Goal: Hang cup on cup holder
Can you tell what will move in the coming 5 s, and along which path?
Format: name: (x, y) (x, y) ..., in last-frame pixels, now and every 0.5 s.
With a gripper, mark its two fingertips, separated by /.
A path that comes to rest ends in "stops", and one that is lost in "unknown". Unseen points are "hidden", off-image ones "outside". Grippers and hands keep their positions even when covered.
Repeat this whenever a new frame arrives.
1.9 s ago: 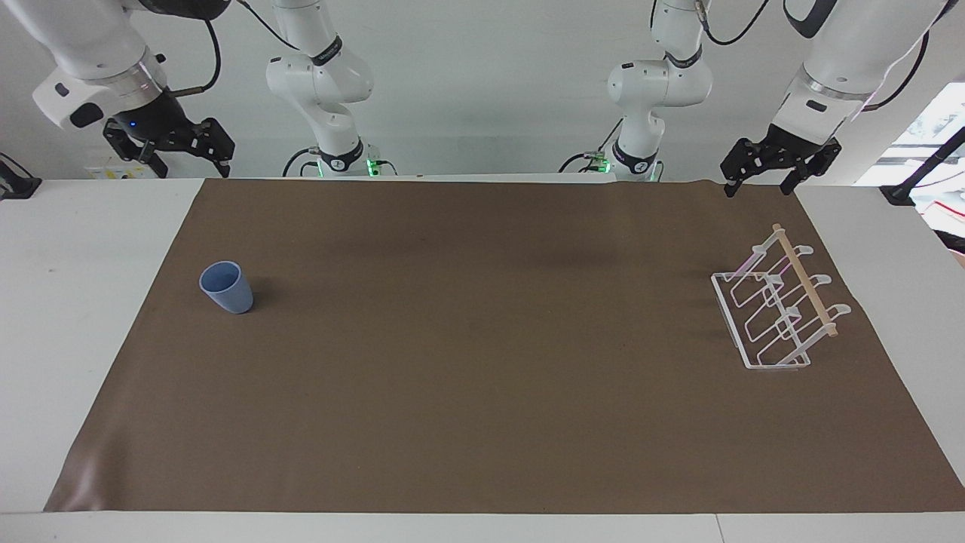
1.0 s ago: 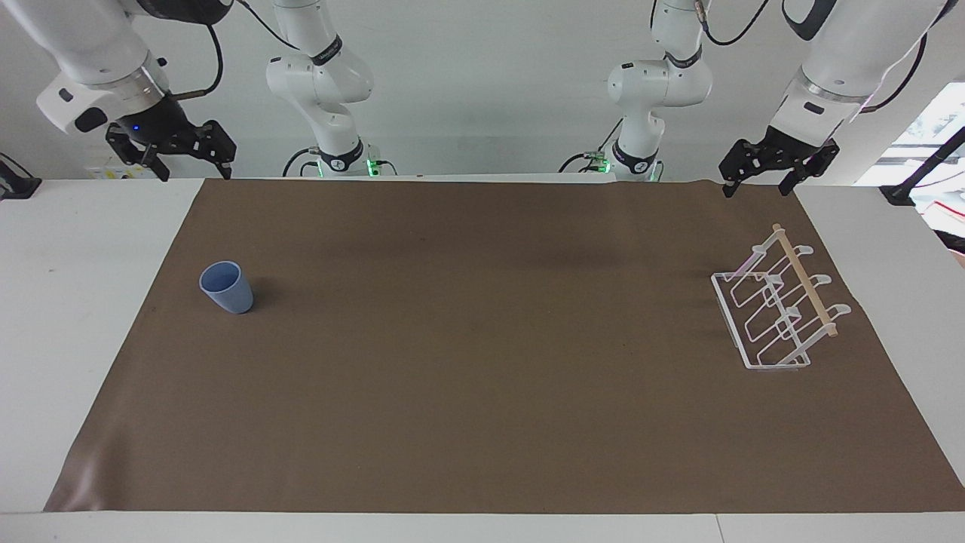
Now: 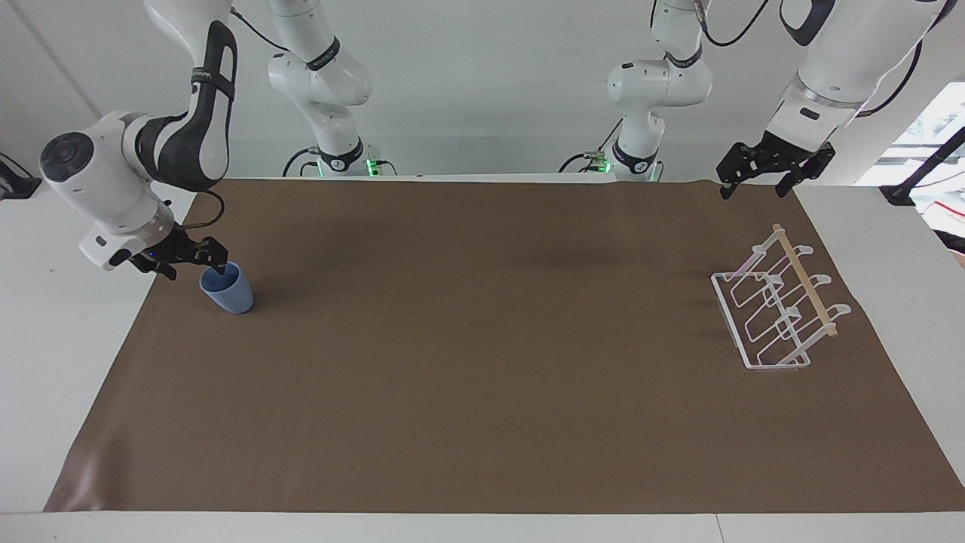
blue cup: (226, 287) (226, 287) (226, 287) (229, 286) (269, 278) (372, 270) (463, 255) (524, 247) (538, 237) (541, 231) (540, 229)
robot's left gripper: (727, 194)/(779, 192) (727, 194)/(778, 192) (727, 194)/(778, 192) (726, 194)/(778, 192) (723, 195)/(772, 189) (702, 204)/(727, 176) (661, 216)/(658, 178) (668, 216)/(656, 177) (642, 210)/(635, 172) (585, 236)/(581, 199) (553, 248)/(551, 212)
robot's right gripper: (177, 276)/(222, 271) (185, 285)/(225, 279) (197, 289)/(230, 284) (214, 288)/(216, 287) (231, 280)/(233, 280) (361, 275)/(363, 275) (445, 260)/(446, 260) (517, 246)/(518, 246) (526, 239)/(527, 239) (529, 233)/(530, 233) (529, 231)/(530, 230)

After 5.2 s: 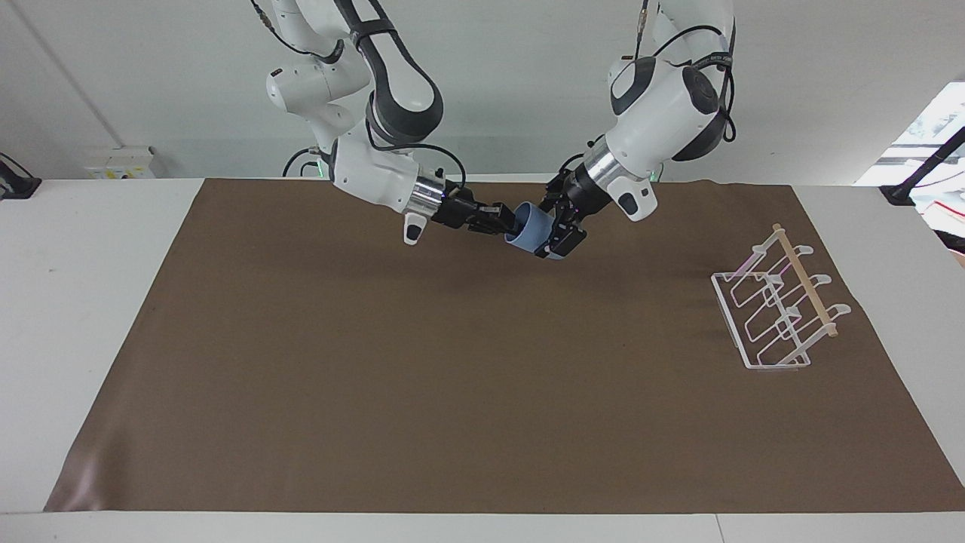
blue cup: (538, 231) (537, 232) (535, 232) (534, 232) (552, 239) (642, 249) (739, 260) (783, 275) (805, 292) (797, 313) (782, 324)
robot's left gripper: (539, 254)/(536, 217) (529, 254)/(528, 223) (526, 253)/(526, 222) (524, 252)/(524, 222) (539, 259)/(541, 230) (631, 274)/(643, 244) (743, 285)/(743, 248) (808, 292)/(791, 255) (820, 316)/(803, 279) (815, 332)/(799, 297) (809, 342)/(792, 300)
robot's right gripper: (526, 233)/(527, 233) (524, 235)/(525, 234) (521, 234)/(529, 232) (492, 237)/(515, 228) (406, 252)/(435, 243) (303, 265)/(346, 260) (220, 216)/(272, 217) (196, 178)/(253, 180) (190, 182)/(247, 184) (181, 183)/(238, 183) (174, 183)/(230, 183)

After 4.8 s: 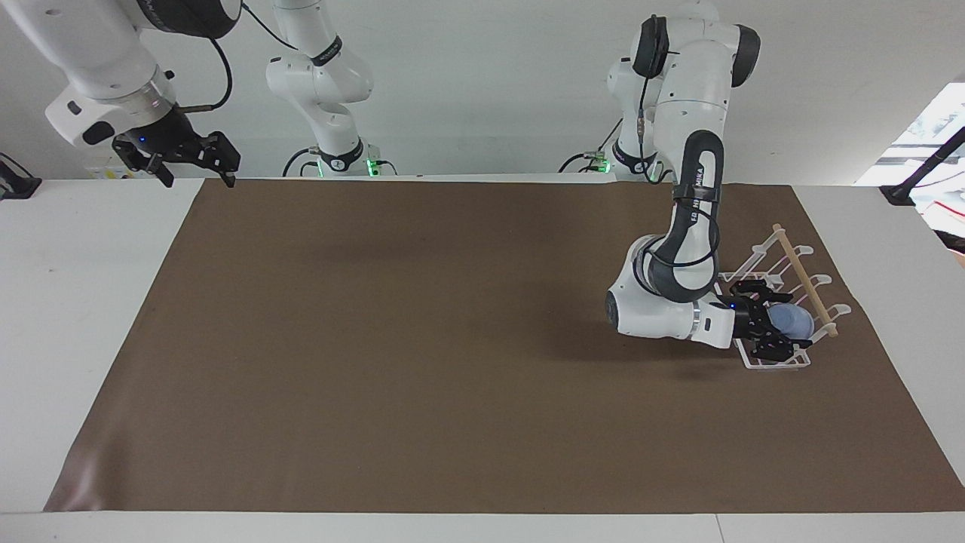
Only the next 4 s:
robot's left gripper: (810, 341)/(792, 299) (808, 343)/(790, 301) (827, 326)/(804, 283) (859, 299)/(835, 253) (884, 267)/(883, 215) (837, 276)/(874, 243) (744, 263)/(796, 250) (712, 221)/(764, 222) (748, 216)/(800, 212)

